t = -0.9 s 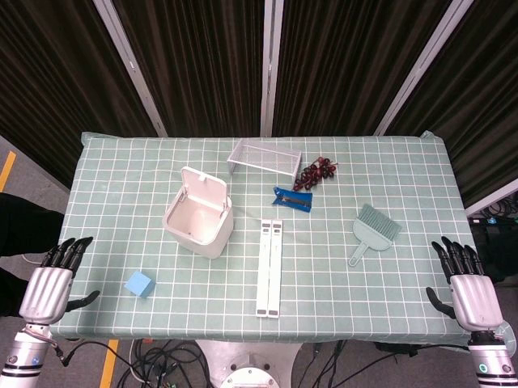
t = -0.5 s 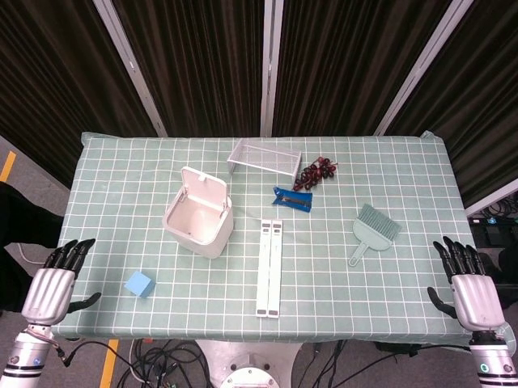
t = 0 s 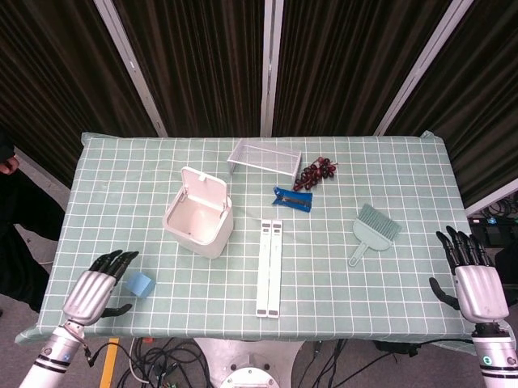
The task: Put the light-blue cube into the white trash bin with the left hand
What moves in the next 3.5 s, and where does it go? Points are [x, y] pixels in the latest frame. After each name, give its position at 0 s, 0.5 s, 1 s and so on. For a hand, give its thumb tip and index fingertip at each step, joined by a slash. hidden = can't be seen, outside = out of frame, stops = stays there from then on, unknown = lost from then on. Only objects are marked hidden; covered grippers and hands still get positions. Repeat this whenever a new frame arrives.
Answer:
light-blue cube: [140, 285] [141, 285] [142, 286] [137, 283] [113, 243] [157, 214] [195, 214] [209, 228]
left hand: [131, 306]/[138, 252] [143, 305]/[154, 257] [148, 302]/[156, 268] [149, 290]/[150, 272] [130, 246]/[127, 232] [173, 219]/[173, 203] [198, 223]/[206, 179] [150, 257]/[153, 201]

